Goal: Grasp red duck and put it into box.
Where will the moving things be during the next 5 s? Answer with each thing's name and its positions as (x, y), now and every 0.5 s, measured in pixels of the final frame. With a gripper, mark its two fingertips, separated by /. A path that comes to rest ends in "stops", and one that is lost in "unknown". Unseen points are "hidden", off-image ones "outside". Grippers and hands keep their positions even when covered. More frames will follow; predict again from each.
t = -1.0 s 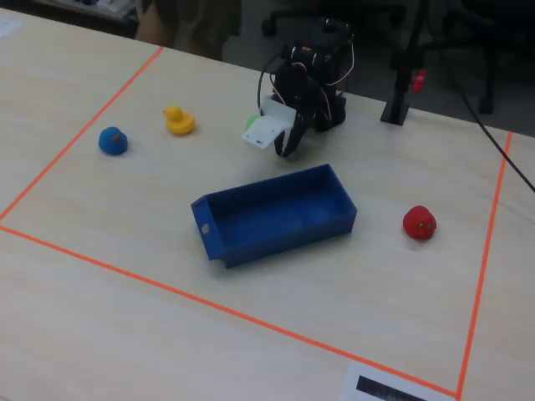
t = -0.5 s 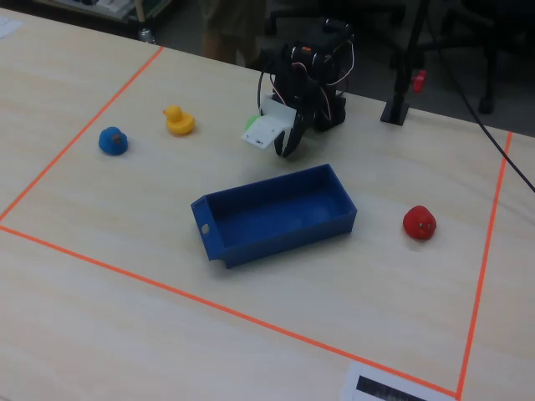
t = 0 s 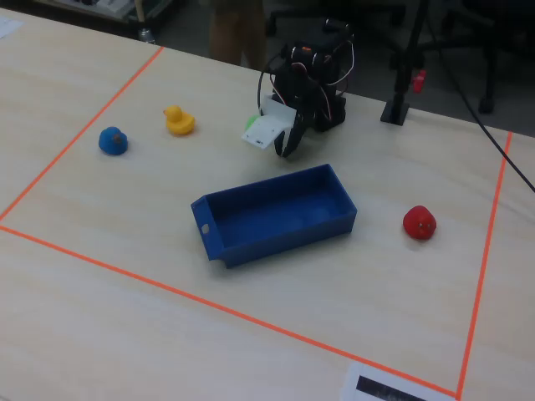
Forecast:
gripper: (281, 156)/(281, 156) (281, 156)/(281, 156) (282, 156)/(282, 156) (284, 157)/(285, 158) (261, 127)/(275, 133) (350, 134)/(380, 137) (393, 177)/(432, 179) (415, 203)/(454, 206) (416, 215)/(454, 219) (410, 225)/(448, 229) (411, 230)/(417, 231)

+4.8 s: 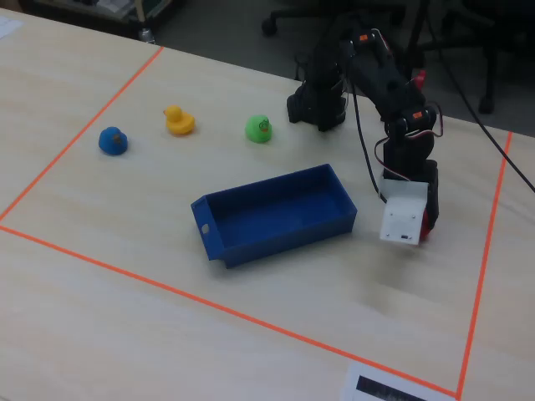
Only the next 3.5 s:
red duck: (415, 225) (405, 210) (376, 209) (346, 209) (323, 209) stops
gripper: (407, 229)/(427, 232) (400, 219)/(406, 221) (276, 186)/(281, 187) (280, 194)/(288, 197) (262, 146)/(264, 146) (285, 135)/(285, 135) (286, 158)/(286, 158) (286, 158)/(290, 160)

